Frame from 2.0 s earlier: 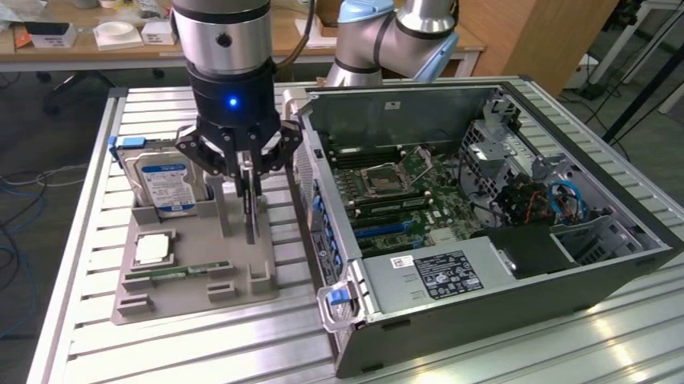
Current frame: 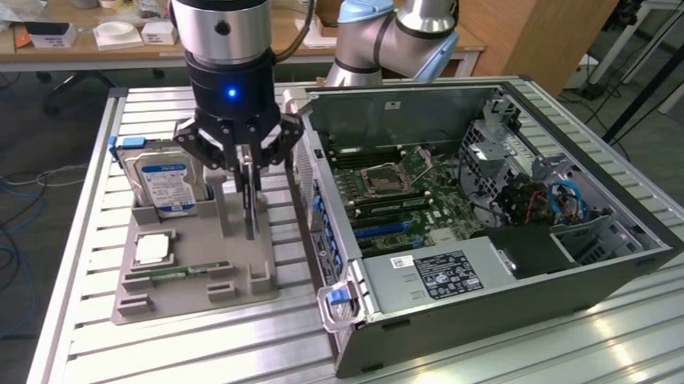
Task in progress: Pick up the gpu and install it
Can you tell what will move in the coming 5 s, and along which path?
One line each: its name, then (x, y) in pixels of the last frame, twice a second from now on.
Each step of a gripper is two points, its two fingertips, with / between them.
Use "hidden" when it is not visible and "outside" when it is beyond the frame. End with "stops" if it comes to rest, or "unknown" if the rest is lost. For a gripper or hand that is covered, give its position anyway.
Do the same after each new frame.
graphics card with metal bracket: (249, 191) (249, 189) (248, 188) (248, 186) (248, 184) (248, 182) (248, 180) (247, 177) (247, 174) (247, 170) (247, 167)
gripper: (256, 188)/(242, 189) (255, 186)/(242, 187) (255, 185)/(242, 186) (255, 184)/(242, 185) (255, 183)/(242, 184) (255, 181)/(241, 183) (255, 179)/(241, 180) (255, 177)/(241, 178) (254, 174)/(240, 175) (254, 170)/(240, 171) (254, 167)/(240, 168)

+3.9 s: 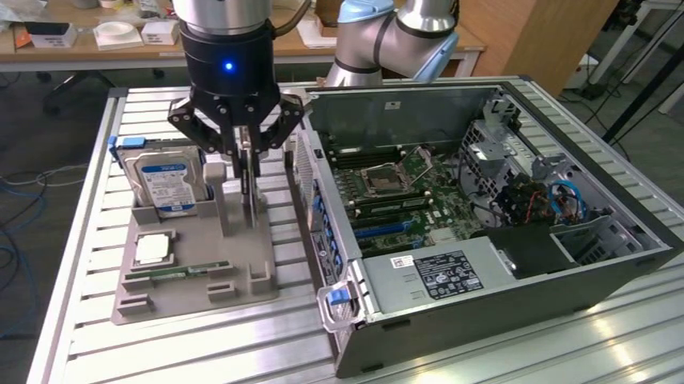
graphics card with metal bracket: (247, 175) (247, 171) (247, 168) (246, 165) (246, 163) (246, 160) (245, 158) (245, 156) (245, 153) (245, 150) (244, 147)
gripper: (254, 174)/(241, 175) (254, 171)/(240, 172) (254, 167)/(240, 168) (254, 165)/(239, 166) (253, 163)/(239, 164) (253, 161)/(239, 162) (253, 159)/(239, 160) (253, 157)/(238, 158) (253, 154)/(238, 155) stops

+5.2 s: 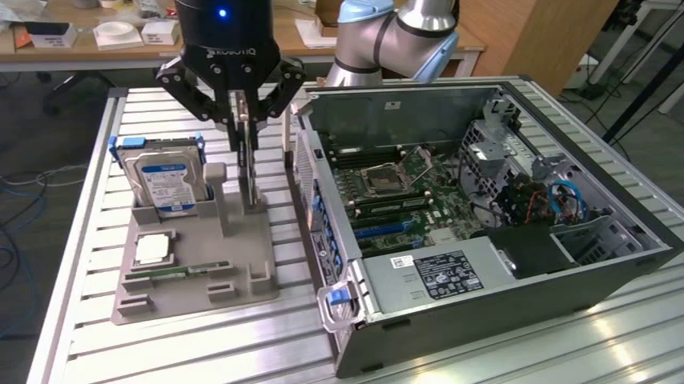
graphics card with metal bracket: (244, 146) (243, 142) (243, 139) (243, 137) (245, 135) (248, 135) (252, 134) (256, 134) (260, 133) (264, 133) (268, 133)
gripper: (252, 148)/(237, 149) (252, 144)/(237, 145) (251, 141)/(236, 141) (251, 137)/(236, 138) (251, 137)/(236, 138) (256, 137)/(240, 137) (260, 136)/(245, 137) (264, 136)/(249, 137) (268, 136)/(252, 136) (271, 135)/(256, 136) (275, 135)/(260, 136)

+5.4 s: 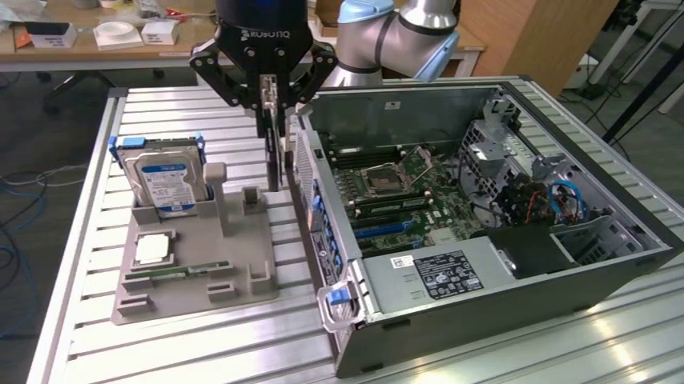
graphics card with metal bracket: (271, 132) (275, 132) (278, 132) (279, 132) (281, 131) (284, 131) (287, 131) (289, 131) (292, 131) stops
gripper: (278, 135)/(263, 135) (281, 134)/(266, 135) (284, 134)/(269, 135) (286, 134)/(271, 135) (287, 134)/(273, 135) (289, 134)/(275, 134) (294, 133)/(279, 134) (296, 133)/(282, 134) (298, 133)/(283, 134) stops

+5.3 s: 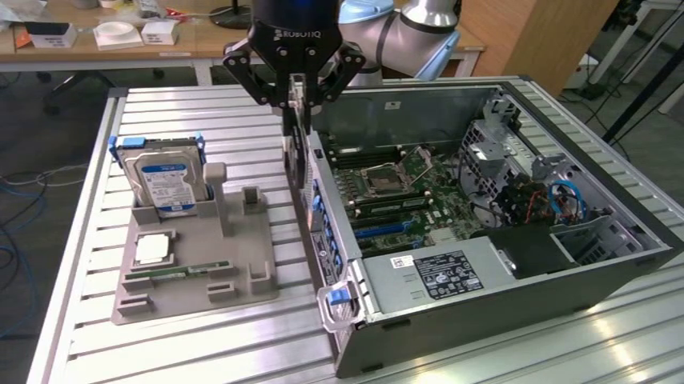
graphics card with metal bracket: (298, 130) (300, 130) (301, 130) (303, 130) (306, 130) (309, 130) (311, 130) (313, 130) (316, 129) (320, 129) (323, 129)
gripper: (303, 132)/(288, 133) (304, 132)/(290, 133) (306, 132)/(292, 133) (308, 132)/(294, 133) (310, 132)/(296, 133) (312, 132)/(298, 132) (315, 131)/(300, 132) (317, 131)/(303, 132) (319, 131)/(305, 132) (322, 131)/(308, 132) (325, 130)/(311, 131)

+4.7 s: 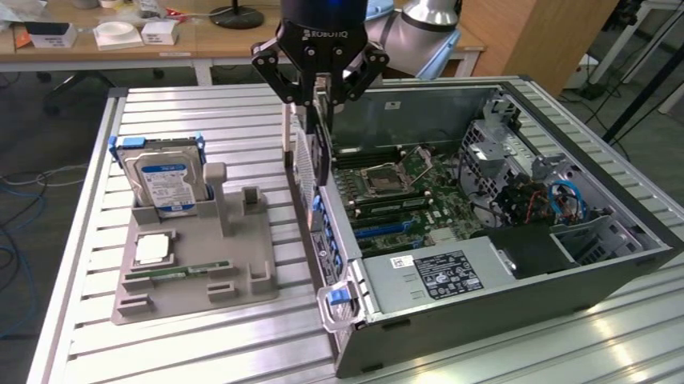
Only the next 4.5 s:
graphics card with metal bracket: (322, 129) (323, 129) (326, 129) (329, 129) (333, 128) (336, 128) (339, 128) (342, 128) (346, 128) (349, 128)
gripper: (323, 131)/(309, 131) (326, 130)/(312, 131) (329, 130)/(315, 131) (332, 130)/(318, 131) (334, 130)/(321, 130) (337, 129)/(323, 130) (340, 129)/(326, 130) (343, 129)/(330, 130) (347, 128)/(334, 129) (350, 128)/(337, 129)

